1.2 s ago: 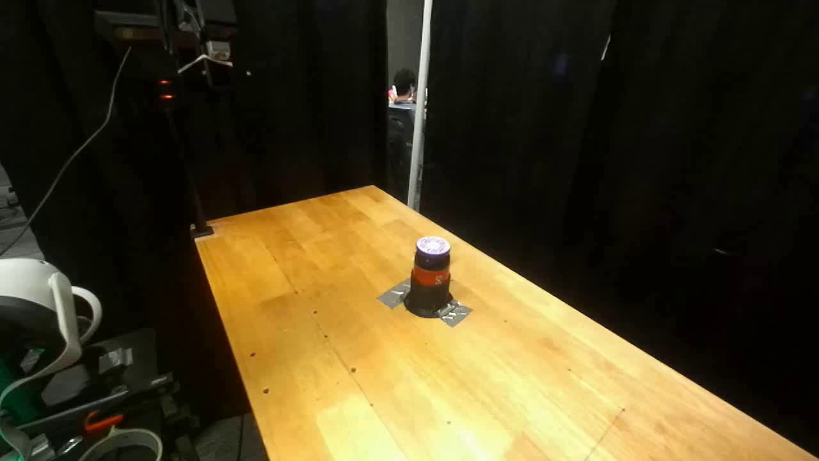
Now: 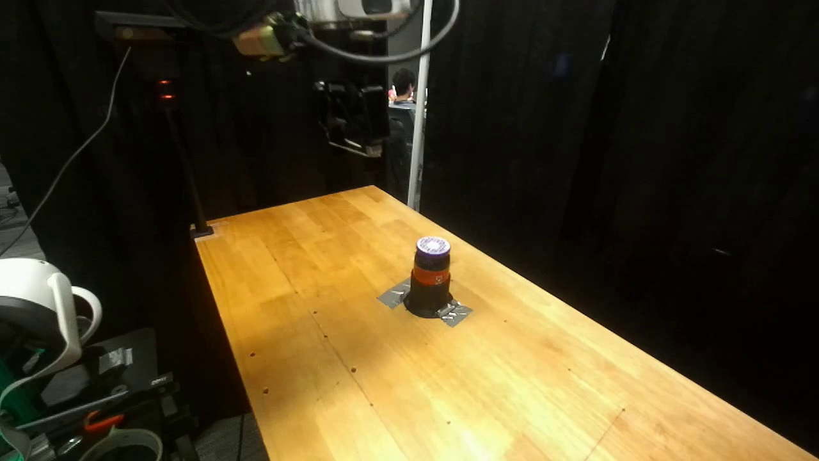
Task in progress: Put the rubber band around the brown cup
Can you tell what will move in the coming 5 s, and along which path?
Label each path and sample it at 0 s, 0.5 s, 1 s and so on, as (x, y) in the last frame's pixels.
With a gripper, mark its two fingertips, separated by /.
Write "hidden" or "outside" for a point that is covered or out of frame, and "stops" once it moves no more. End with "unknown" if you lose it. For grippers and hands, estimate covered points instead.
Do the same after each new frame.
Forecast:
thin rubber band: (356, 149) (425, 204) (442, 218) (441, 231) (438, 244) (432, 252) (424, 254) (415, 257) (414, 258) (420, 261) (427, 261)
black robot gripper: (334, 151)/(372, 160) (403, 205)/(440, 225) (421, 217)/(457, 237) (423, 228)/(457, 249) (422, 240)/(454, 262) (415, 247)/(447, 270) (401, 250)/(435, 271) (388, 253)/(422, 272) (381, 259)/(408, 275) (381, 263)/(396, 274) (383, 259)/(393, 267)

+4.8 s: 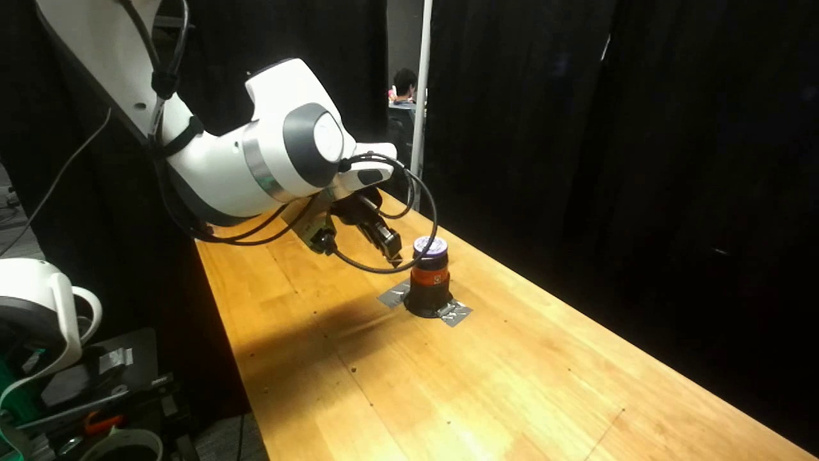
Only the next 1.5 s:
black robot gripper: (388, 259)/(398, 266) (375, 260)/(386, 268) (363, 261)/(374, 269) (353, 262)/(365, 270)

